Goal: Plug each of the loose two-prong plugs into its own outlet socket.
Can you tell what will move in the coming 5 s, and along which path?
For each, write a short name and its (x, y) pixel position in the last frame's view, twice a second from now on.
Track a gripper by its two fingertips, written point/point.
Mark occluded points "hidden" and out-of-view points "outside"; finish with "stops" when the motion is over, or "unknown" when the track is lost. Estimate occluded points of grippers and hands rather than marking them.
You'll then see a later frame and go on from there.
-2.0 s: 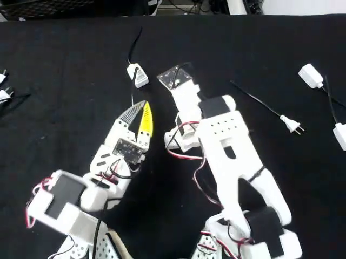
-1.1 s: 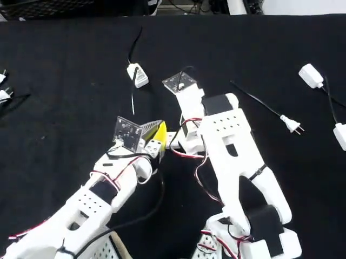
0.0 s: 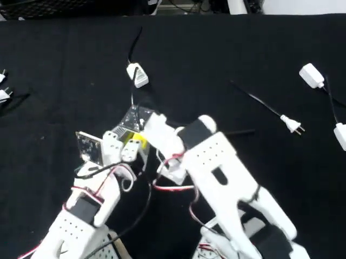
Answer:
left gripper: (138, 121)/(142, 122) (136, 126)/(140, 127) (139, 123)/(142, 124) (140, 121)/(143, 122) (144, 124)/(147, 124) (137, 124)/(140, 124) (114, 115)/(117, 115) stops
right gripper: (167, 154)/(173, 148) (161, 148)/(167, 142) (161, 141)/(167, 135) (161, 134)/(167, 128) (168, 126)/(175, 121) (178, 123)/(186, 120) (178, 127)/(186, 125) (174, 133)/(182, 131) (167, 136)/(175, 133) (161, 129)/(169, 125) (158, 132)/(165, 126)

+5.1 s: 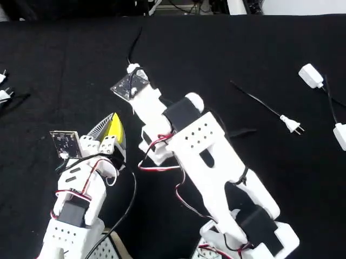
white outlet socket with black cord: hidden hidden hidden hidden hidden hidden (180, 139) (182, 139) (185, 139) stops
left gripper: (113, 113)/(116, 113) (132, 120)/(135, 120) (132, 118)/(136, 119) (131, 117)/(134, 117) (133, 119)/(136, 119) (135, 123)/(138, 123) (130, 122)/(133, 122) (125, 120)/(128, 120) (122, 119)/(125, 119) stops
right gripper: (157, 133)/(164, 127) (156, 131)/(162, 125) (154, 125)/(160, 119) (153, 121)/(159, 116) (154, 115)/(161, 110) (157, 108)/(164, 103) (168, 113)/(176, 110) (174, 122)/(183, 119) (174, 129)/(182, 127) (177, 128)/(185, 125) (182, 129)/(190, 127)

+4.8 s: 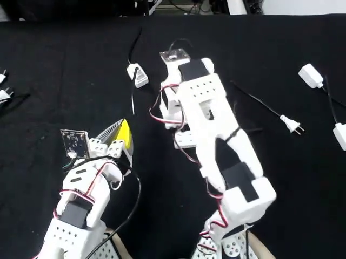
left gripper: (122, 119)/(125, 119) (122, 119)/(125, 119) (122, 119)/(125, 119) (122, 119)/(125, 119) (122, 119)/(125, 119) (122, 119)/(125, 119) (127, 118)/(130, 118) (141, 122)/(144, 122) (139, 123)/(142, 124) (138, 119)/(141, 120) (140, 122)/(143, 123)
right gripper: (180, 124)/(188, 121) (185, 138)/(194, 135) (184, 135)/(192, 132) (183, 131)/(191, 128) (179, 130)/(187, 127) (172, 132)/(180, 128) (164, 136)/(172, 130) (161, 140)/(167, 134) (151, 135)/(157, 129) (151, 130)/(157, 124) (159, 138)/(165, 132)

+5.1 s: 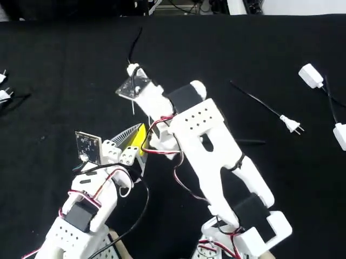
left gripper: (141, 123)/(144, 124) (137, 125)/(141, 126) (137, 129)/(141, 131) (129, 126)/(132, 126) (121, 122)/(124, 122) (121, 122)/(124, 122) (121, 122)/(124, 122) (122, 122)/(125, 122) (127, 123)/(130, 123) (125, 125)/(129, 125) (131, 125)/(134, 126)
right gripper: (161, 139)/(167, 133) (170, 159)/(176, 154) (175, 163)/(182, 158) (173, 161)/(180, 155) (171, 158)/(178, 153) (171, 159)/(177, 153) (171, 155)/(177, 150) (166, 145)/(172, 140) (158, 148)/(164, 141) (159, 150)/(164, 143) (152, 139)/(158, 133)

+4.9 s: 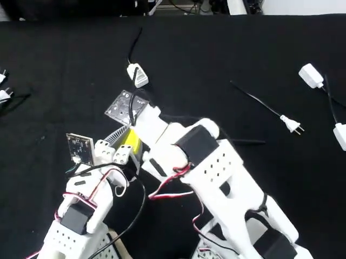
left gripper: (130, 125)/(134, 125) (134, 126)/(137, 127) (139, 128)/(142, 128) (142, 129)/(145, 129) (129, 121)/(132, 122) (125, 120)/(127, 120) (120, 118)/(122, 118) stops
right gripper: (152, 140)/(158, 134) (151, 133)/(157, 127) (152, 131)/(158, 125) (156, 125)/(163, 119) (181, 122)/(188, 119) (184, 128)/(192, 125) (187, 133)/(195, 131) (187, 135)/(195, 133) (187, 135)/(195, 133) (192, 134)/(200, 132) (211, 133)/(219, 133)

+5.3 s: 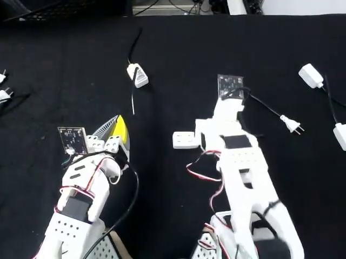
left gripper: (118, 115)/(121, 115) (119, 110)/(122, 110) (121, 113)/(124, 113) (124, 112)/(128, 112) (143, 109)/(147, 109) (163, 106)/(167, 106) (169, 109)/(172, 110) (167, 113)/(170, 114) (171, 114)/(174, 115) (174, 120)/(177, 122) (168, 131)/(171, 132)
right gripper: (209, 130)/(217, 130) (205, 126)/(213, 128) (193, 141)/(201, 140) (188, 135)/(196, 137) (192, 139)/(199, 140) (197, 139)/(204, 140) (199, 136)/(206, 138) (202, 135)/(209, 138) (209, 134)/(216, 137) (215, 132)/(222, 135) (216, 132)/(223, 135)

